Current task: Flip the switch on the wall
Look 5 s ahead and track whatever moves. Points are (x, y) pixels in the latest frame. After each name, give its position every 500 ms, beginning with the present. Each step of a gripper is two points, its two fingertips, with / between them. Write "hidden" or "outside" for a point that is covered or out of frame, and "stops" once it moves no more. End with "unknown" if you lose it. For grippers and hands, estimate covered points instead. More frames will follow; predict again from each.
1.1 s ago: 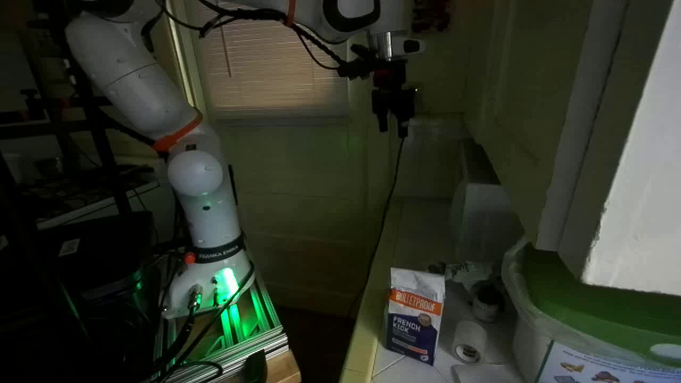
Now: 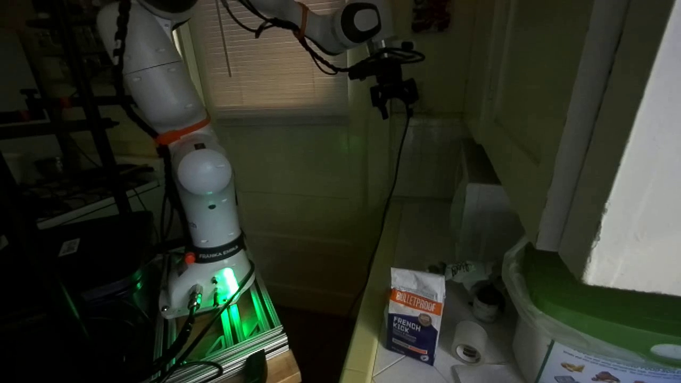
gripper: (410, 117)/(387, 120) (410, 110)/(395, 113) (398, 108)/(398, 108) (398, 108)/(398, 108) (398, 106)/(398, 106) (398, 102)/(398, 102) (398, 97)/(398, 97) (398, 96)/(398, 96) (395, 94)/(395, 94) (399, 94)/(387, 96) (400, 93)/(377, 96)

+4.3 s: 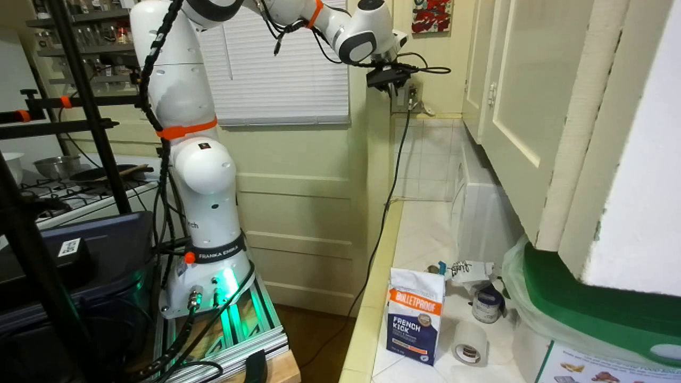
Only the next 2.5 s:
gripper: (397, 95)/(391, 96) (400, 93)/(382, 96) (399, 95)/(376, 97) (395, 97)/(373, 97) (387, 98)/(365, 97) (386, 99)/(365, 97)

